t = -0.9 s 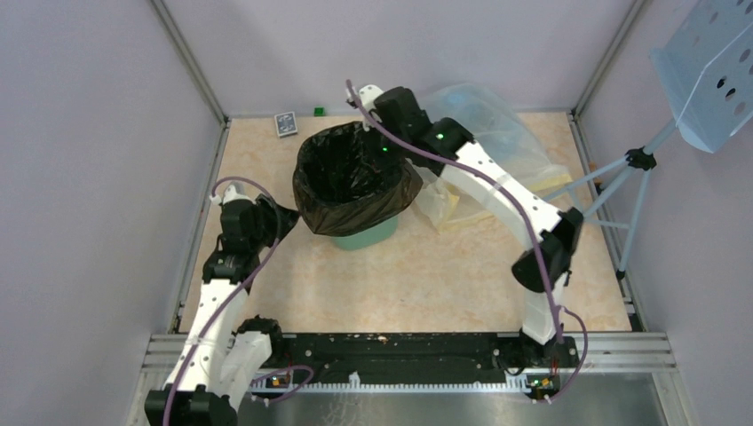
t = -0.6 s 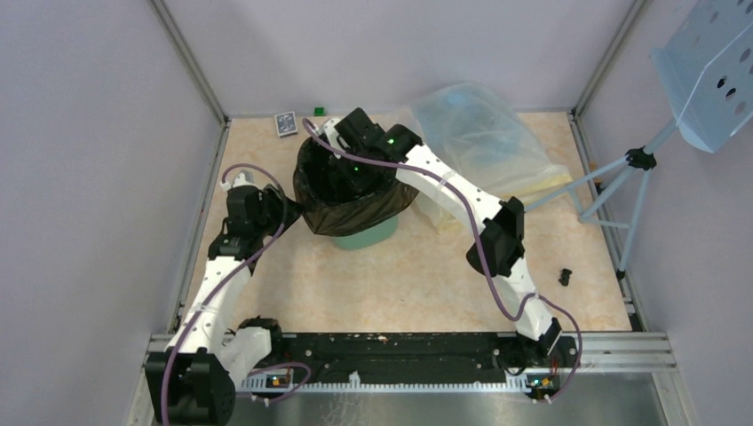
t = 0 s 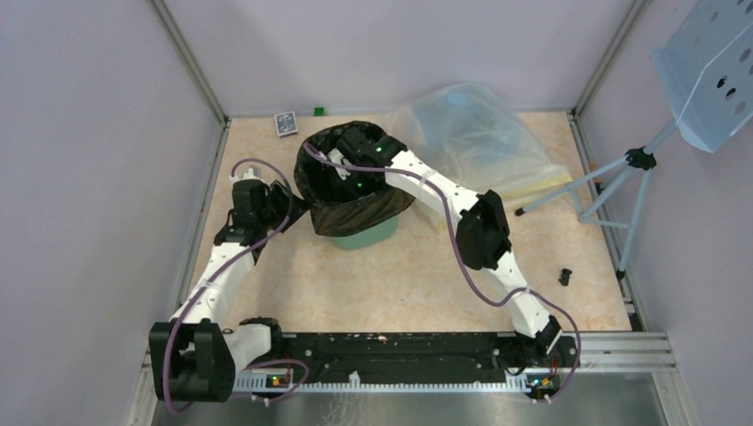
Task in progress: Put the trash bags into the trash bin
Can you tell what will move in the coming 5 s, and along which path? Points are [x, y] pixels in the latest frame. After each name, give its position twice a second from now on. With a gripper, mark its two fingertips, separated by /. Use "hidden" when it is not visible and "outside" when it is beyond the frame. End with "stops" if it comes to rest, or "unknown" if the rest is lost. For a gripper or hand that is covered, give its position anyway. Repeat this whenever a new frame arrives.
green bin with black bag liner: [354, 184] [354, 183] [357, 183] [356, 181] [357, 181] [358, 180] [358, 180] [357, 178] [356, 162] stops
robot's left gripper: [299, 213]/[309, 203] [288, 201]/[302, 190] [282, 188]/[299, 177] [279, 175]/[297, 164] [272, 165]/[296, 153] [284, 164]/[308, 154] [292, 159]/[311, 155] [306, 154]/[308, 153] [307, 135]/[308, 135] [285, 139]/[320, 132] [267, 202]/[300, 194]
robot's right gripper: [363, 210]/[363, 210] [373, 221]/[373, 221] [378, 227]/[378, 227] [374, 222]/[374, 222] [362, 194]/[364, 193] [374, 150]/[395, 138] [438, 155]/[465, 147] [466, 189]/[492, 185] [469, 215]/[496, 212] [468, 219]/[503, 216] [498, 205]/[534, 212]

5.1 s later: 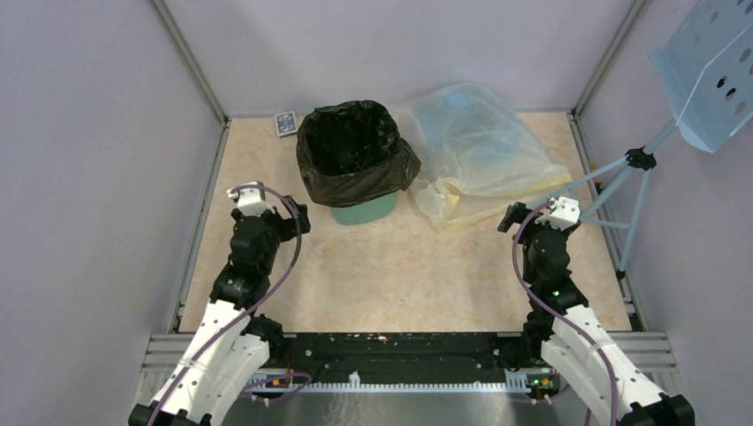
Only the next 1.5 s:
robot's left gripper: [272, 213]/[304, 205] [273, 217]/[306, 213] [265, 221]/[298, 219] [279, 207]/[309, 210]

